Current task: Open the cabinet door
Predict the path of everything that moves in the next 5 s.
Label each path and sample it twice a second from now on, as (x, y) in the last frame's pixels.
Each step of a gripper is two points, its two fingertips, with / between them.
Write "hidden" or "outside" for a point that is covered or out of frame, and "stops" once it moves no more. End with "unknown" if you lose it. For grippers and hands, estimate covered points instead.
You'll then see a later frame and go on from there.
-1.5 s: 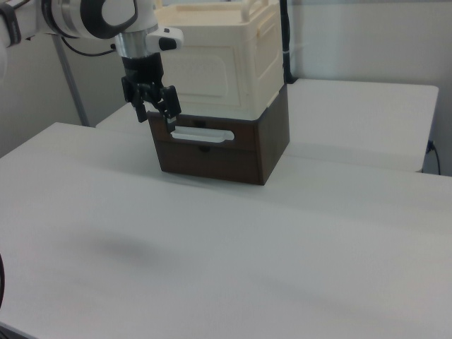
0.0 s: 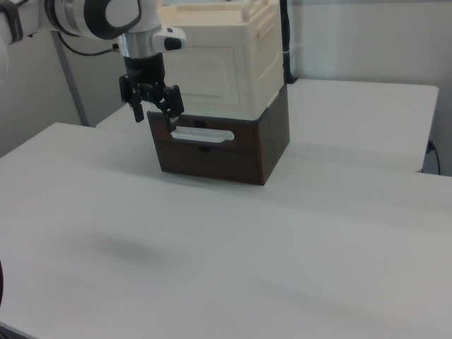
cream cabinet door with orange handle: (193, 76) (193, 76) (193, 76) (193, 76) (193, 76) (193, 76) (193, 76) (190, 79) (187, 83) (194, 90) (201, 96)
gripper: (172, 131)/(143, 122) (180, 113)/(147, 107) (173, 87)/(140, 85) (165, 83)/(136, 81) (172, 75)/(150, 75) (158, 75)/(151, 75) (156, 75)/(151, 75) (149, 80)/(144, 80) (142, 96)/(137, 96) (166, 115)/(140, 113) (168, 128)/(130, 122)

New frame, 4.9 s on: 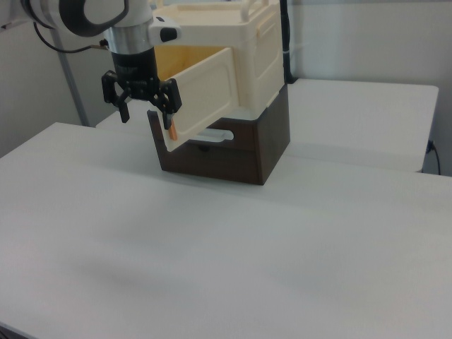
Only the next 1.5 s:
cream cabinet door with orange handle: (200, 96) (207, 98) (211, 99) (212, 100)
gripper: (167, 127)/(129, 121) (175, 126)/(138, 120) (158, 123)/(126, 116) (154, 124)/(122, 115)

